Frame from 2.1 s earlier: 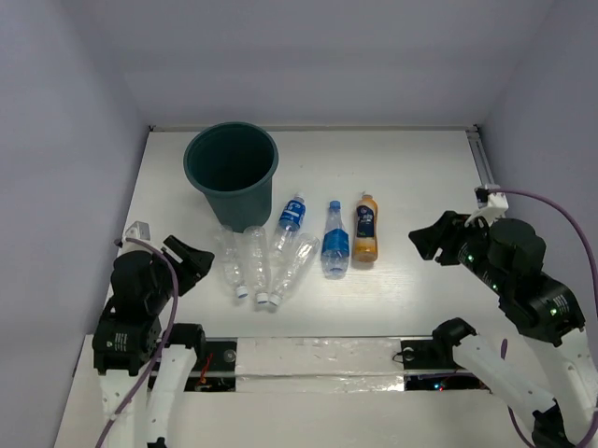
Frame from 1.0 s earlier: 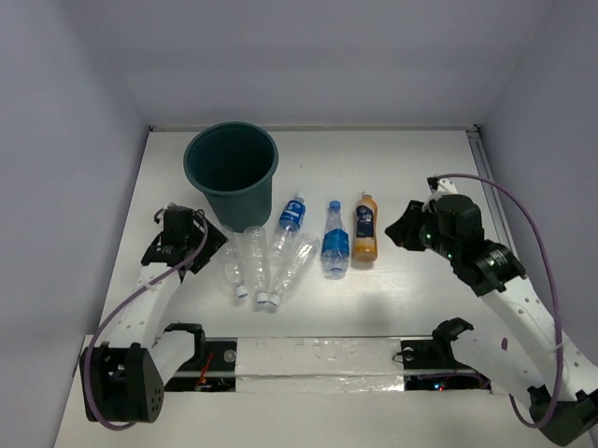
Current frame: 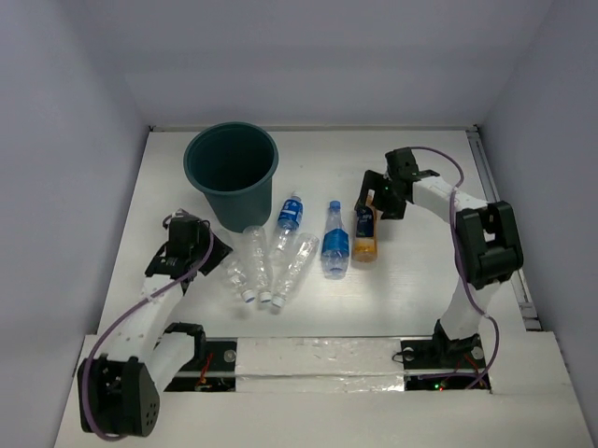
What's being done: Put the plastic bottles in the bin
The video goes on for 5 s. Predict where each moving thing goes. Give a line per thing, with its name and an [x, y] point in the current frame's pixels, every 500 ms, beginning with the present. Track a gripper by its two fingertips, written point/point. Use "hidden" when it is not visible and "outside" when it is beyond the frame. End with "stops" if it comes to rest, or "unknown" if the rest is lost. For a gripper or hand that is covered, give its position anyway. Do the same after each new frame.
clear unlabeled bottle: [233, 267] [215, 221] [199, 113] [240, 186] [240, 187] [241, 185] hidden hidden hidden hidden hidden
clear unlabeled bottle: [259, 262] [255, 263] [255, 263] [255, 263] [256, 262] [256, 262] [255, 256] [239, 191] [224, 123] [238, 169] [243, 175]
blue-label bottle with blue cap: [335, 242] [335, 242] [335, 242] [335, 242] [335, 242] [335, 242] [335, 242] [340, 233] [343, 188] [318, 121] [255, 107]
orange bottle with dark label: [365, 228] [376, 216] [374, 184] [308, 127] [250, 135] [226, 155] [243, 160] stops
left gripper: [233, 249]/[213, 268] [215, 204]/[200, 225] [196, 96]/[192, 122] [207, 117]/[194, 142] [252, 234]/[230, 253] [265, 249]/[241, 262] [263, 245]/[243, 256] [249, 177]/[230, 195] [228, 96]/[205, 116] [231, 130]/[198, 145] [242, 197]/[219, 219]
right gripper: [357, 209]/[381, 217] [366, 199]/[389, 207] [365, 162]/[392, 179] [299, 102]/[328, 121] [239, 102]/[265, 120] [279, 152]/[300, 165] [324, 211]/[345, 219] [331, 221]/[352, 227] [336, 177]/[358, 190] [313, 108]/[339, 128] [250, 93]/[274, 113]

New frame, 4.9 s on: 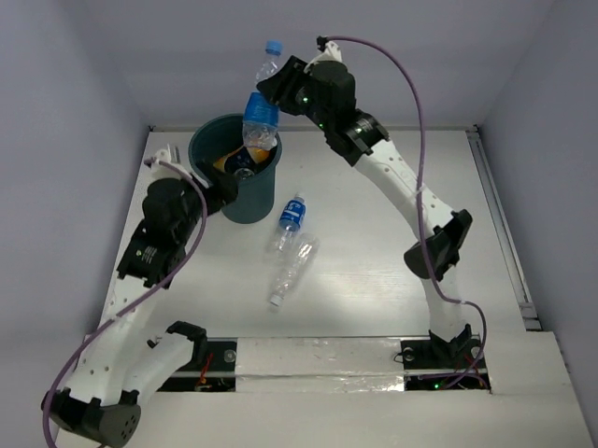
clear unlabeled bottle: [294, 268] [294, 268] [294, 268] [294, 268] [295, 270] [306, 275] [311, 270] [318, 246] [285, 148] [267, 122] [265, 125]
blue-label bottle with white cap: [288, 227] [288, 227] [288, 227] [290, 226] [282, 233] [261, 205] [221, 115] [221, 128] [230, 144] [228, 149] [233, 146]
blue-label bottle with blue cap: [263, 99] [218, 142] [226, 144] stops
left gripper: [237, 187]/[215, 209] [260, 245]/[235, 260] [289, 242]/[266, 250] [300, 239]/[277, 240] [291, 253]/[271, 250] [270, 225]/[251, 229] [237, 139]/[214, 144] [235, 146]/[211, 151] [244, 157]/[220, 172] [236, 141]/[213, 161] [233, 172]/[212, 194]
right gripper: [258, 87]/[282, 106] [216, 120]/[239, 140] [311, 177]/[327, 200] [307, 247]/[333, 256] [300, 249]/[322, 259] [293, 248]/[315, 255] [301, 248]/[320, 253] [305, 221]/[325, 229] [278, 116]/[299, 138] [264, 95]/[281, 109] [260, 103]/[279, 115]

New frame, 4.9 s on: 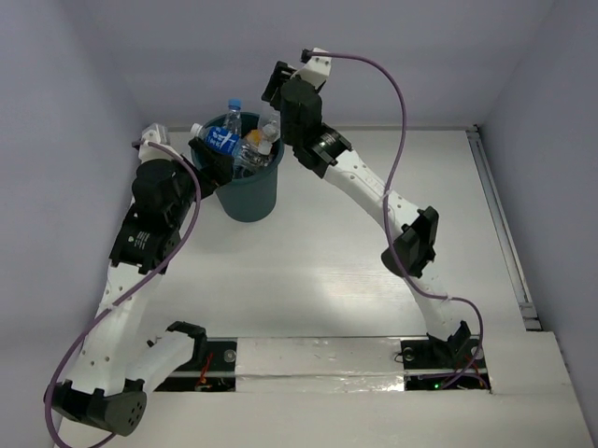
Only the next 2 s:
clear unlabeled bottle: [246, 174] hidden hidden hidden [224, 169]
clear unlabeled bottle: [270, 119] [245, 149] [233, 149] stops
blue-label bottle with white cap: [231, 147] [241, 143] stops
blue-label bottle with blue cap: [229, 142] hidden [265, 136] stops
orange bottle with dark label: [247, 152] hidden hidden hidden [263, 152]
left gripper: [233, 170]/[211, 192] [235, 181]/[213, 200] [237, 178]/[215, 199] [216, 190]/[204, 219] [206, 210]/[201, 242]
right gripper: [263, 96]/[279, 108] [247, 135]/[277, 142] [247, 149]/[291, 151] [342, 181]/[368, 205] [401, 219]/[413, 251]

